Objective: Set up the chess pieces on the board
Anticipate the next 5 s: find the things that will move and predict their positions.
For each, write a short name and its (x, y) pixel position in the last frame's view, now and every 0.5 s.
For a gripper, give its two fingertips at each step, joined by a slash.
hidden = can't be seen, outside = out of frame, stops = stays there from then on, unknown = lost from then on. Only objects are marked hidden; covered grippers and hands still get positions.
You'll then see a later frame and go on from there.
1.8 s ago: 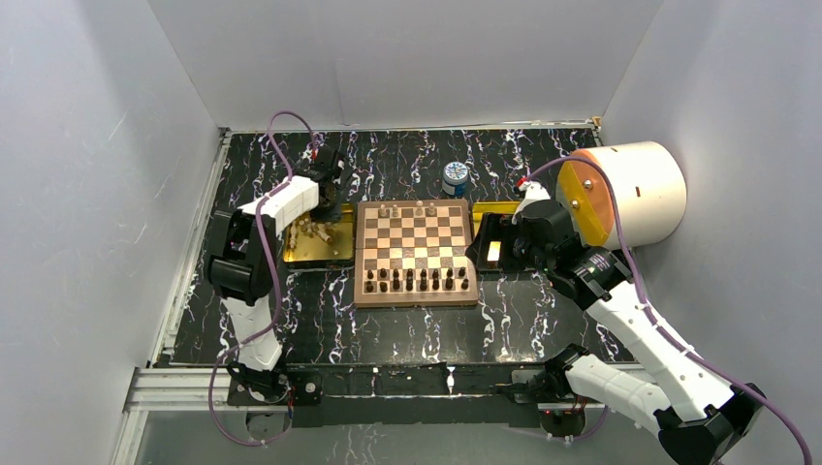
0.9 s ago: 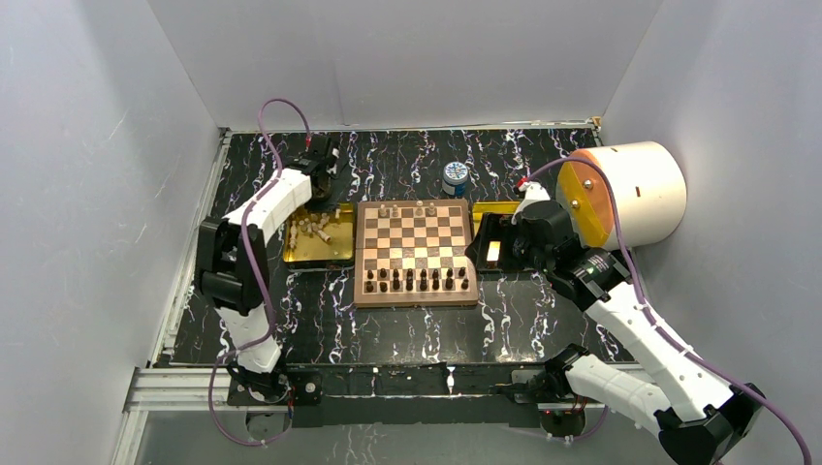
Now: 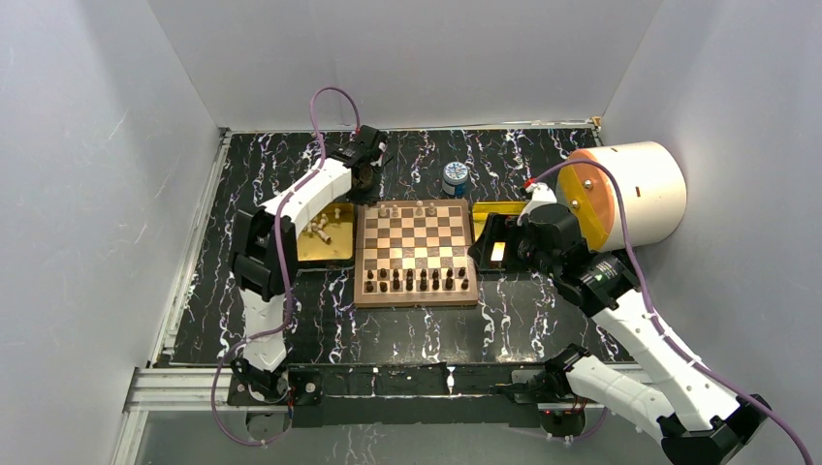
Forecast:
robot's left gripper: (364, 204)/(369, 204) (366, 204)/(370, 204) (368, 209)/(372, 210) (369, 211)/(374, 211) (368, 204)/(374, 205) (364, 202)/(371, 203) (322, 210)/(334, 209) (315, 231)/(329, 227) (318, 232)/(330, 228) (320, 238)/(330, 235) (324, 240)/(329, 238)

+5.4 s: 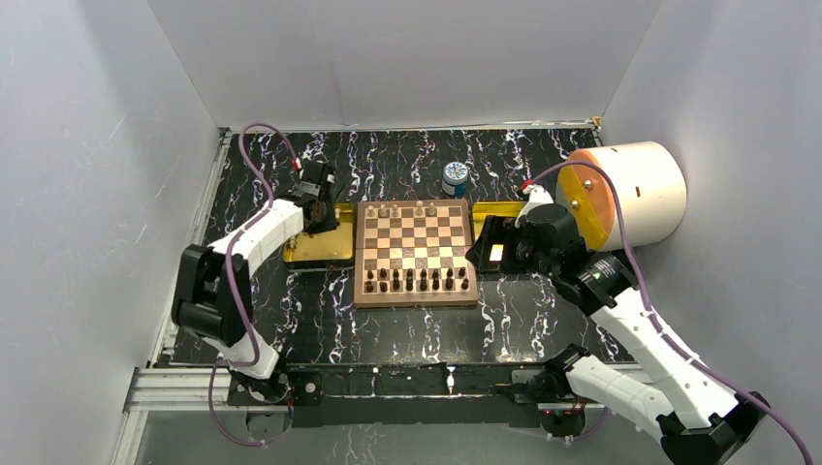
light wooden chess piece: hidden hidden (390, 254) (392, 252) (393, 252) (392, 252) (392, 251) (417, 227) hidden hidden hidden
robot's left gripper: (323, 229)/(328, 227) (344, 214)/(349, 214) (382, 251)/(386, 253) (389, 253)/(392, 256) (390, 254)/(393, 257) (390, 253)/(393, 256) (389, 254)/(392, 257) (367, 247)/(392, 263) (334, 233)/(367, 247) stops
robot's right gripper: (468, 253)/(502, 254) (446, 251)/(470, 253) (414, 234)/(428, 236) (388, 237)/(403, 240) (389, 242)/(399, 243) (388, 245)/(397, 247) (390, 246)/(394, 247) (414, 223)/(419, 223) (450, 201)/(456, 200) (456, 209)/(462, 209) (450, 204)/(456, 203)

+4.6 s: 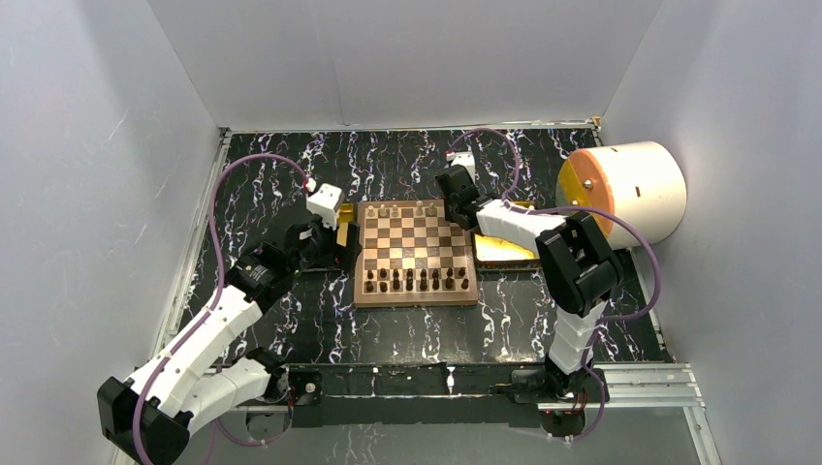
robot's left gripper: (328, 233)/(362, 246) (327, 233)/(361, 246) (327, 233)/(361, 246) (327, 233)/(361, 246) (327, 233)/(361, 246) (327, 233)/(361, 246) (327, 233)/(362, 246) (327, 233)/(362, 247) (315, 238)/(353, 248) (302, 241)/(331, 241) (294, 221)/(308, 220)
robot's right gripper: (455, 210)/(461, 209) (449, 203)/(455, 203) (444, 207)/(450, 206) (442, 206)/(447, 205) (441, 208)/(449, 208) (441, 211)/(450, 210) (440, 211)/(448, 210) (440, 211)/(448, 210) (438, 216)/(450, 215) (442, 213)/(460, 211) (449, 208)/(464, 205)

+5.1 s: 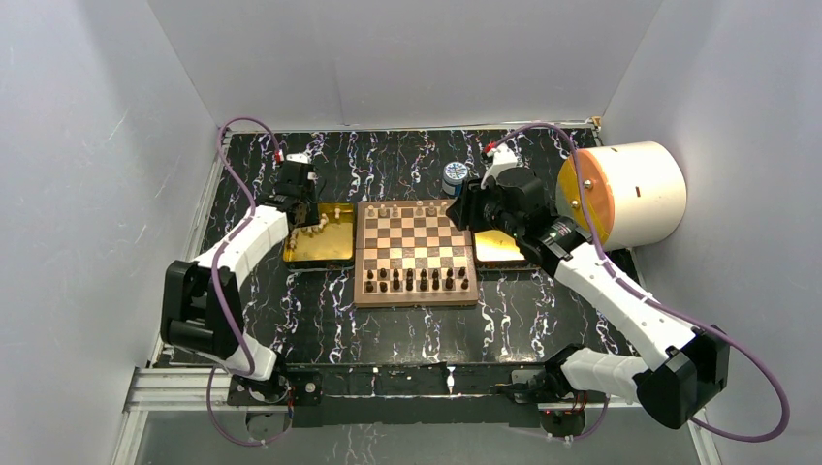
robot's left gripper: (294, 219)/(307, 217) (293, 222)/(303, 220) (299, 223)/(308, 221) (299, 222)/(306, 221) (299, 220)/(305, 219) (299, 222)/(303, 221) (294, 207)/(299, 206) (324, 204)/(329, 203) (390, 216)/(395, 217) (410, 232)/(414, 233) (409, 229)/(421, 232)
robot's right gripper: (448, 211)/(463, 208) (447, 215)/(462, 212) (446, 217)/(461, 214) (448, 219)/(463, 216) (448, 221)/(463, 218) (449, 220)/(465, 217) (450, 221)/(466, 218) (451, 230)/(466, 228) (459, 235)/(474, 233) stops

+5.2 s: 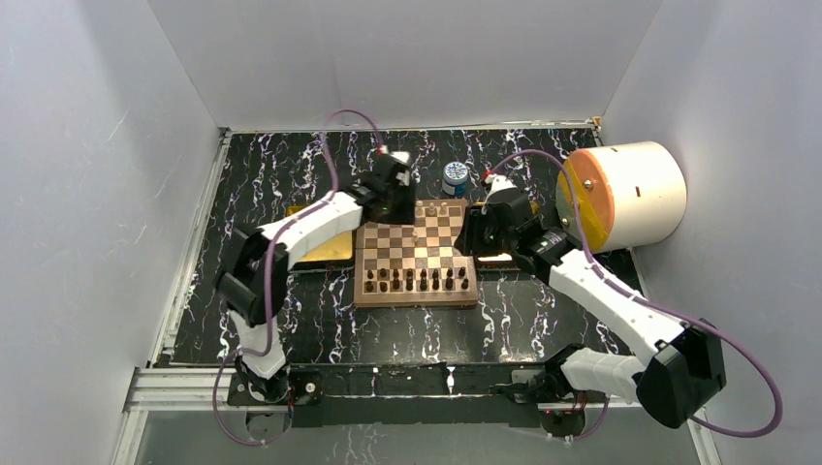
light wooden chess piece: (415, 239) (415, 239) (415, 239) hidden hidden hidden hidden hidden hidden (456, 208) (456, 209)
robot's left gripper: (398, 218)/(413, 219) (335, 205)/(362, 204) (299, 242)/(336, 245) stops
robot's right gripper: (456, 243)/(471, 243) (432, 237)/(446, 236) (409, 235)/(422, 234) (412, 233)/(421, 231) (411, 234)/(419, 233) (413, 234)/(418, 233) (440, 215)/(444, 214) (461, 203)/(465, 203) (457, 200)/(462, 200) stops

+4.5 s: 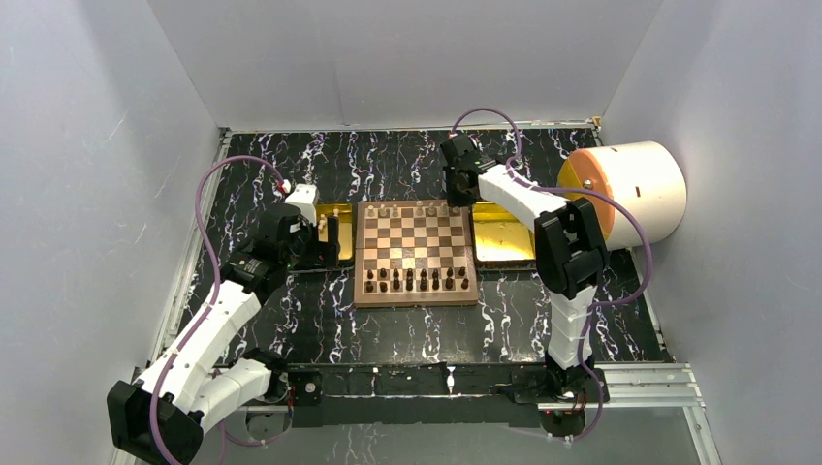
robot's left gripper: (302, 241)/(339, 246) (302, 241)/(339, 246) (302, 241)/(339, 246) (302, 241)/(339, 246) (302, 241)/(339, 246) (299, 248)/(336, 252) (308, 227)/(321, 227) (308, 225)/(316, 224) stops
robot's right gripper: (455, 205)/(459, 205) (454, 205)/(458, 205) (454, 206)/(458, 206) (452, 208)/(461, 208) (452, 210)/(462, 209) (453, 199)/(467, 198) (451, 214)/(469, 214) (453, 217)/(471, 216) stops

